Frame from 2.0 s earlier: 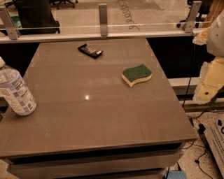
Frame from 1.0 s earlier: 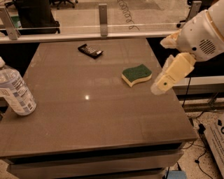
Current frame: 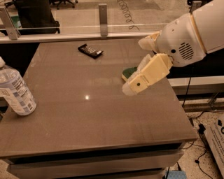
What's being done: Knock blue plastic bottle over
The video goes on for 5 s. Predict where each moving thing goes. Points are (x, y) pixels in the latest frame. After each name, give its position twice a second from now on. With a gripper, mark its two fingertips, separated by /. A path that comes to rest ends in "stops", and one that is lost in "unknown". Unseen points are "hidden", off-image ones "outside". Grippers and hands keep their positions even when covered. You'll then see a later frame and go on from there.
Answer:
clear plastic bottle with blue label: (15, 89) (15, 89) (15, 89) (15, 89) (15, 89) (15, 89) (15, 89) (14, 89) (13, 89) (14, 84) (17, 71)
robot gripper: (126, 91)/(139, 43) (101, 103)/(120, 54) (79, 107)/(102, 60) (58, 106)/(86, 63) (37, 106)/(70, 67) (20, 101)/(59, 66) (2, 98)/(47, 65) (0, 97)/(31, 67) (0, 95)/(16, 73) (0, 90)/(6, 74) (0, 77)/(7, 63)

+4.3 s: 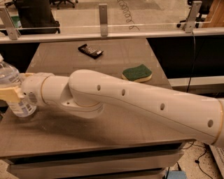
clear plastic bottle with blue label: (13, 88) (16, 75) (36, 67) (61, 67) (80, 75) (81, 85) (81, 96) (80, 95) (79, 93) (78, 96) (81, 111)
robot gripper: (0, 94)/(5, 78) (0, 81)/(7, 67) (20, 74)/(26, 60) (47, 74)/(53, 61) (72, 84)/(76, 69) (75, 96)/(78, 80) (78, 108)/(79, 90) (76, 107)/(78, 89) (74, 105)/(76, 87) (73, 107)/(76, 82) (72, 113)/(78, 68)

